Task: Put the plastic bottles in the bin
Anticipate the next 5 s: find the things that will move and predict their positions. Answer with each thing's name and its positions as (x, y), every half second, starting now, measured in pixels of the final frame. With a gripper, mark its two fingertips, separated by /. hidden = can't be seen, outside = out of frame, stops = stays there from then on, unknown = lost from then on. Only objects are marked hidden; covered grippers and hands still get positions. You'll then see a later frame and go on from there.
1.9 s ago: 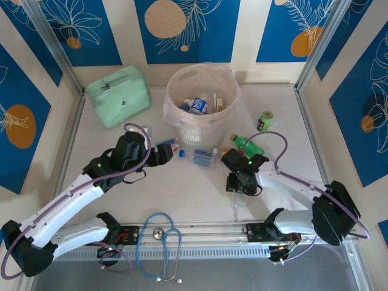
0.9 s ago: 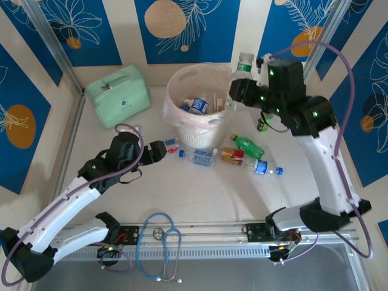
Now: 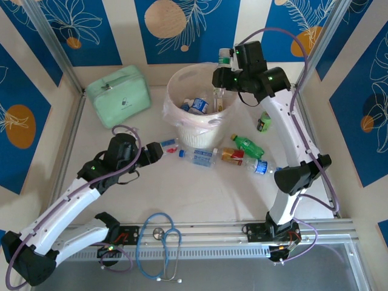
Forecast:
clear bottle with green label: (221, 74) (219, 104) stops
green bottle with yellow cap: (249, 147) (249, 147) (249, 147) (249, 147) (249, 147) (249, 147) (250, 149) (250, 153) stops
robot's left gripper: (143, 154)/(159, 148) (141, 155)/(158, 149) (140, 157)/(155, 150) (141, 162)/(156, 154) stops
robot's right gripper: (218, 79)/(230, 81) (215, 82)/(234, 84) (236, 96)/(257, 99) (257, 135)/(276, 145) (254, 142)/(271, 152) (241, 138)/(259, 144) (241, 141)/(260, 145) (242, 146)/(258, 150) (243, 146)/(257, 150) (242, 153)/(256, 157) (243, 151)/(257, 154)

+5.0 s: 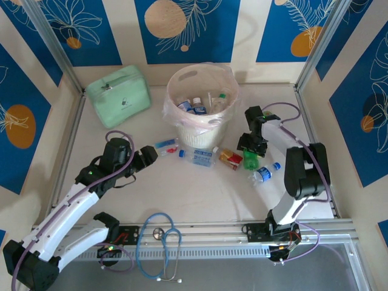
green bottle with yellow cap: (250, 155) (254, 136) (248, 111) (222, 85) (202, 88) (202, 98) (204, 101) stops
robot's left gripper: (140, 161)/(154, 153) (139, 161)/(153, 152) (135, 162)/(150, 153) (132, 163)/(148, 154) (131, 163)/(147, 154) (132, 160)/(149, 151) (134, 151)/(150, 143) (142, 142)/(152, 135) (136, 160)/(145, 149) (142, 165)/(147, 151) (145, 163)/(146, 150)
robot's right gripper: (243, 151)/(257, 154) (249, 139)/(263, 144) (239, 105)/(254, 110) (212, 77)/(227, 83) (194, 74)/(209, 82) (191, 74)/(209, 83) (221, 102)/(240, 108) (230, 136)/(248, 142) (232, 139)/(250, 145) stops

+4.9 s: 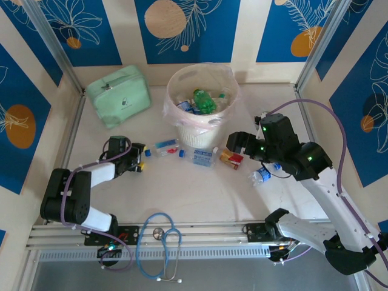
clear bottle with red flower label: (163, 148) (164, 147) (165, 146) (166, 145) (166, 145) (166, 145) (167, 149) (158, 144) (147, 107) (159, 95) (177, 89)
robot's left gripper: (144, 163)/(146, 150) (146, 160)/(147, 147) (151, 158)/(154, 144) (147, 151)/(153, 138) (149, 155)/(153, 142) (150, 152)/(153, 142) (150, 151)/(152, 146) (140, 143)/(142, 137) (123, 102)/(126, 97) (144, 76)/(146, 70) (171, 57)/(175, 52)
robot's right gripper: (230, 142)/(249, 147) (229, 141)/(247, 147) (229, 141)/(247, 147) (229, 141)/(247, 147) (229, 141)/(247, 146) (230, 141)/(248, 146) (230, 141)/(248, 146) (233, 141)/(252, 146) (239, 140)/(257, 146) stops

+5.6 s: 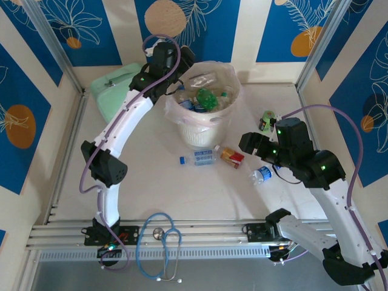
clear bottle with red flower label: (199, 81) (189, 88) stops
clear bottle with dark blue label: (264, 174) (264, 174) (264, 174) (263, 174) (262, 173) (261, 173) (259, 165) (252, 139) (242, 131) (236, 119) (229, 106)
robot's left gripper: (176, 68)/(189, 56) (156, 68)/(173, 60) (134, 115)/(158, 113) (145, 141)/(165, 140) (149, 145)/(169, 143) stops
robot's right gripper: (244, 141)/(262, 148) (245, 140)/(263, 148) (258, 151)/(276, 164) (261, 162)/(277, 175) (260, 163)/(274, 176) (259, 167)/(268, 176) (258, 161)/(267, 169) (250, 129)/(260, 135) (238, 121)/(251, 124) (225, 79)/(239, 81) (225, 66)/(239, 66)

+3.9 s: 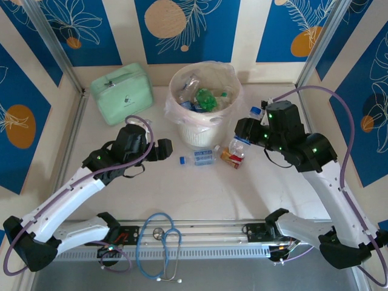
green bottle with yellow cap: (206, 99) (205, 99) (203, 99) (201, 99) stops
clear bottle with dark blue label: (244, 134) (237, 121) (230, 109) (224, 96) (223, 95) (221, 93) stops
robot's left gripper: (150, 146)/(169, 145) (150, 146)/(170, 145) (150, 145)/(170, 144) (151, 145)/(170, 143) (150, 147)/(169, 145) (160, 159)/(176, 158) (162, 163)/(175, 158) (153, 166)/(166, 160) (152, 166)/(165, 159) (150, 165)/(163, 158) (150, 164)/(162, 157)
robot's right gripper: (240, 126)/(252, 130) (228, 86)/(242, 88) (226, 65)/(240, 66) (218, 69)/(238, 68) (229, 73)/(249, 73) (248, 122)/(266, 127) (240, 153)/(258, 161) (235, 148)/(252, 156) (227, 152)/(243, 157) (221, 160)/(238, 163) (221, 166)/(234, 167)

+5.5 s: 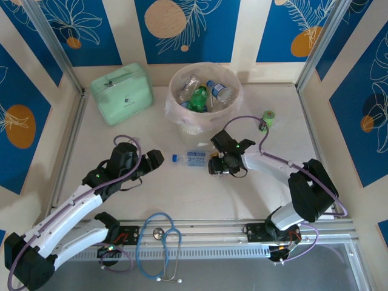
bottle with red and gold label: (218, 162) (207, 152) (202, 126) (206, 88) (205, 69) (200, 75) (195, 81) stops
clear bottle with light blue label: (192, 159) (187, 160) (184, 161) stops
robot's left gripper: (148, 163)/(161, 156) (146, 164)/(159, 155) (145, 166)/(159, 156) (144, 163)/(159, 155) (144, 164)/(158, 155) (143, 165)/(159, 154) (148, 169)/(160, 156) (160, 162)/(168, 149) (165, 160)/(172, 149) (168, 160)/(173, 153) (166, 156)/(170, 151)
robot's right gripper: (215, 170)/(226, 169) (204, 179)/(214, 175) (199, 140)/(210, 136) (209, 76)/(221, 79) (196, 76)/(210, 80) (188, 76)/(205, 81) (198, 91)/(216, 92) (220, 136)/(237, 135) (224, 141)/(240, 141) stops

